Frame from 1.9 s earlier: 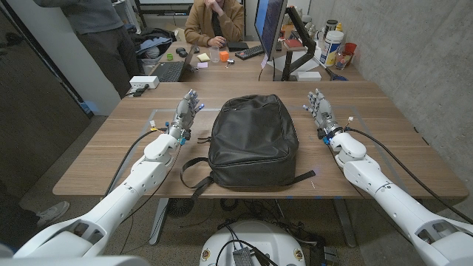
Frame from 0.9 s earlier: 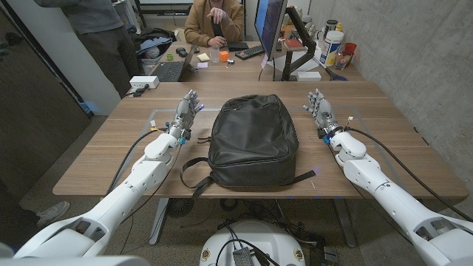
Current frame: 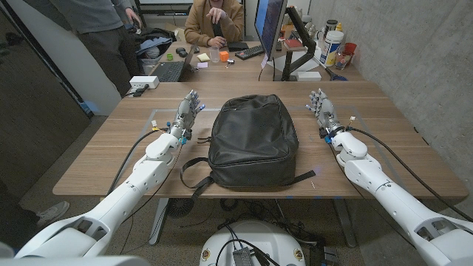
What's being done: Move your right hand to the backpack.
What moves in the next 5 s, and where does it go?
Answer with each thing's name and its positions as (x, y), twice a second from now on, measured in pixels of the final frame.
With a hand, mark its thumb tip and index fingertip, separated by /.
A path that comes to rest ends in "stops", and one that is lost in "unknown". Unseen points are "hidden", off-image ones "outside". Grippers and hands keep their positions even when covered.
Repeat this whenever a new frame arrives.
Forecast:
small blue cap: hidden hidden (221, 47) (221, 47) (221, 47) (221, 47) (220, 47) (220, 47) (220, 47) hidden (217, 37)
right robot hand: (306, 105)/(311, 92) (307, 105)/(312, 91) (308, 104)/(313, 90) (308, 102)/(313, 88) (308, 99)/(313, 85) (308, 96)/(312, 81) (308, 92)/(311, 78) (308, 88)/(311, 74) (308, 83)/(310, 70) (307, 79)/(308, 64) (304, 74)/(305, 59)
human hand on the left: (221, 39)/(225, 42) (220, 42)/(224, 43) (219, 44)/(223, 43) (219, 44)/(223, 44) (219, 44)/(223, 44) (210, 35)/(213, 36) (188, 13)/(188, 16) (183, 12)/(176, 23) (196, 20)/(193, 27) (214, 33)/(217, 38) (215, 34)/(218, 40)
human hand on the right: (211, 13)/(206, 16) (211, 8)/(206, 9) (211, 3)/(206, 3) (212, 2)/(207, 1) (212, 2)/(208, 1) (216, 6)/(213, 5) (225, 14)/(223, 17) (222, 14)/(226, 29) (221, 23)/(223, 34) (217, 36)/(215, 41) (218, 33)/(213, 39)
human hand with grey sleeve: (132, 22)/(140, 26) (129, 30)/(136, 34) (126, 37)/(131, 41) stops

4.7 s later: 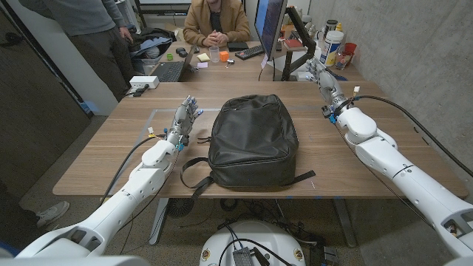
right robot hand: (306, 77)/(307, 61) (303, 72)/(304, 57) (299, 69)/(299, 53) (296, 64)/(294, 48) (293, 62)/(289, 46) (288, 59)/(282, 45) (283, 58)/(274, 45) (276, 58)/(267, 46) (269, 60)/(261, 47) (260, 61)/(254, 50) (253, 61)/(249, 56)

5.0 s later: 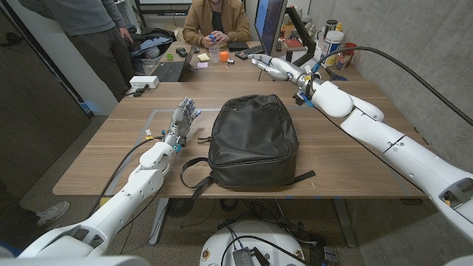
right robot hand: (252, 61)/(248, 56) (249, 65)/(246, 60) (247, 70)/(245, 64) (245, 75)/(243, 69) (242, 81)/(241, 73) (242, 84)/(240, 77) (242, 87)/(240, 80) (242, 90)/(241, 82) (241, 92)/(240, 84) (239, 95)/(239, 87) (239, 98)/(239, 90)

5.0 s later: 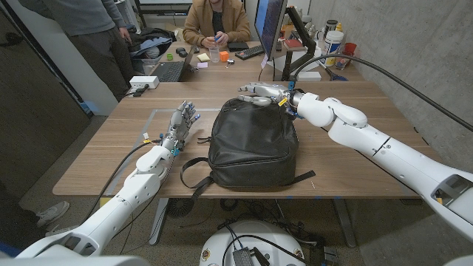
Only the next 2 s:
right robot hand: (239, 98)/(239, 89) (238, 100)/(238, 91) (237, 102)/(237, 92) (236, 105)/(237, 94) (235, 107)/(237, 96)

